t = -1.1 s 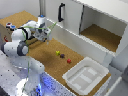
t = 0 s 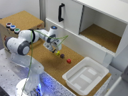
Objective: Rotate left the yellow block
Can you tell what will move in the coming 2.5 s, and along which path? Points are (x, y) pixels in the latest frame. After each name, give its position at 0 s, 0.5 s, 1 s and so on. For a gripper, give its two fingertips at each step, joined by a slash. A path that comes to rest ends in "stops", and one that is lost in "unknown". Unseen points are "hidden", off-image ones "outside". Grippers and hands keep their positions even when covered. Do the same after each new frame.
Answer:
gripper: (57, 50)/(52, 46) (58, 51)/(54, 47) (59, 52)/(55, 48) (60, 52)/(56, 49) (60, 51)/(58, 50) (58, 47)/(56, 46)

